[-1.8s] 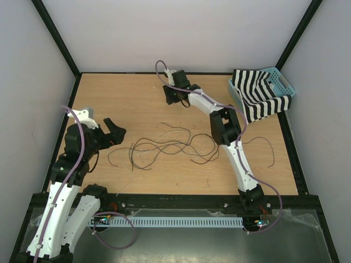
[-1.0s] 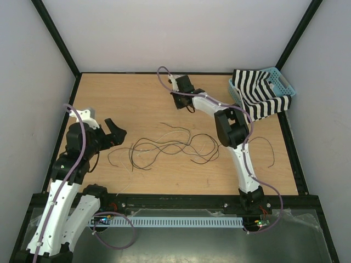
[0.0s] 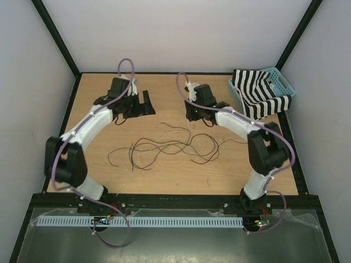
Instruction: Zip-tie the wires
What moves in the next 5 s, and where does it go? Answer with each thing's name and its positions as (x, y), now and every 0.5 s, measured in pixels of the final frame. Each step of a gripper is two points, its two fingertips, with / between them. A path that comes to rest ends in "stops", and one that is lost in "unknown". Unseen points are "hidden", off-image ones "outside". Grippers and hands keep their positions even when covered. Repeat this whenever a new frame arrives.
robot's left gripper: (139, 115)/(155, 113) (171, 104)/(185, 104) (175, 103)/(186, 103) (179, 101)/(189, 103) (184, 103)/(189, 105) (185, 106)/(189, 107) (186, 112)/(187, 112) (189, 126)/(189, 127) (182, 122)/(186, 124) (187, 114)/(194, 115) (192, 118)/(197, 119)
robot's right gripper: (187, 117)/(192, 115) (208, 114)/(218, 113) (212, 115)/(224, 113) (216, 118)/(229, 116) (220, 119)/(233, 117) (224, 120)/(237, 118) (226, 121)/(239, 119) stops

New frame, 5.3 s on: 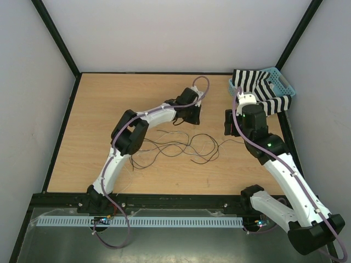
white zip tie: (192, 127) (193, 127) (194, 127) (195, 127) (197, 127) (197, 127) (193, 126) (187, 114) (182, 95) (166, 105) (162, 111)
robot's left gripper: (197, 125)/(198, 125) (195, 137)/(196, 137) (198, 126)/(202, 128) (202, 123)/(208, 126) (207, 123)/(213, 126) (208, 123)/(210, 124) (206, 122)/(207, 122) (197, 83)/(197, 83) (189, 62)/(190, 62) (164, 73)/(164, 73) (162, 83)/(162, 83)
robot's right gripper: (225, 124)/(240, 121) (226, 123)/(241, 121) (226, 124)/(241, 122) (226, 124)/(241, 122) (226, 124)/(241, 122) (226, 124)/(242, 122) (225, 124)/(242, 122) (221, 122)/(240, 119) (209, 116)/(227, 110) (186, 119)/(193, 107) (168, 118)/(167, 109)

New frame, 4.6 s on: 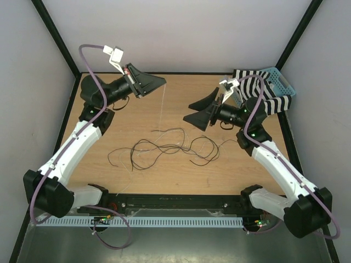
white zip tie: (162, 109) (162, 112) (162, 115) (165, 118) (168, 121) (172, 124) (171, 123) (170, 122) (167, 119) (154, 112) (153, 114)
robot's left gripper: (164, 79)/(164, 79) (162, 83)/(162, 84) (164, 86)/(164, 87) (164, 88)/(164, 88) (158, 85)/(159, 91) (167, 95)/(169, 101) (172, 101)/(173, 103) (173, 104)/(173, 104) (169, 101)/(169, 101) (155, 96)/(155, 96) (152, 96)/(152, 96)
robot's right gripper: (183, 118)/(188, 106) (165, 117)/(163, 108) (159, 115)/(156, 109) (158, 114)/(158, 114) (163, 114)/(163, 114) (165, 117)/(165, 117) (165, 116)/(165, 116) (166, 115)/(166, 115) (167, 118)/(174, 111) (184, 123)/(199, 113) (186, 129)/(200, 119)

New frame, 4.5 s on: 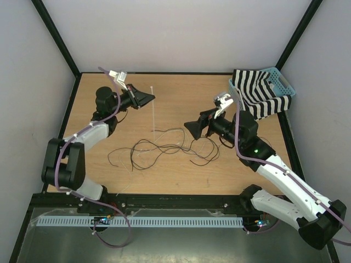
white zip tie: (153, 111) (153, 114) (154, 118) (154, 121) (154, 124) (155, 127) (155, 131) (156, 134) (156, 137) (156, 140) (157, 143)
robot's left gripper: (154, 96)/(154, 96) (152, 97)/(152, 97) (157, 110)/(157, 110) (159, 119)/(159, 119) (159, 126)/(160, 126) (159, 128)/(160, 128) (156, 131)/(157, 131) (155, 133)/(156, 133) (155, 134)/(156, 134) (155, 135)/(155, 135) (157, 137)/(157, 137)
robot's right gripper: (185, 124)/(199, 113) (186, 129)/(200, 119) (186, 131)/(200, 120) (185, 137)/(198, 126) (178, 149)/(188, 138) (165, 179)/(173, 168) (157, 176)/(167, 167) (150, 169)/(160, 159) (148, 156)/(158, 147) (152, 154)/(162, 143) (168, 155)/(175, 138)

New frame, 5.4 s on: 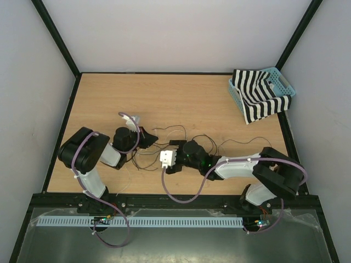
robot's right gripper: (167, 161)/(169, 143) (161, 162)/(161, 145) (154, 155)/(155, 138) (152, 148)/(155, 132) (158, 154)/(160, 136) (158, 168)/(158, 155) (160, 180)/(159, 173) (157, 175)/(157, 175) (148, 172)/(148, 172) (145, 166)/(145, 166) (142, 166)/(143, 164)

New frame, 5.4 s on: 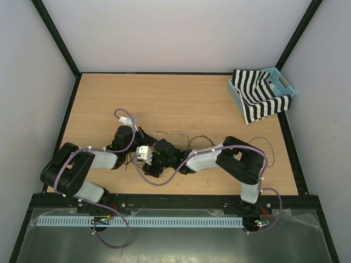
robot's left gripper: (156, 140)/(156, 140) (157, 140)/(157, 140) (157, 141)/(157, 141) (158, 141)/(158, 141) (158, 142)/(159, 142) (159, 141)/(159, 141) (159, 142)/(160, 142) (160, 142)/(161, 142) stops
robot's right gripper: (145, 174)/(146, 164) (156, 168)/(159, 151) (160, 159)/(161, 143) (158, 157)/(157, 141) (153, 158)/(152, 143) (154, 157)/(152, 143) (157, 153)/(154, 140) (155, 153)/(152, 140) (154, 157)/(152, 144) (153, 160)/(153, 146) (153, 162)/(153, 148)

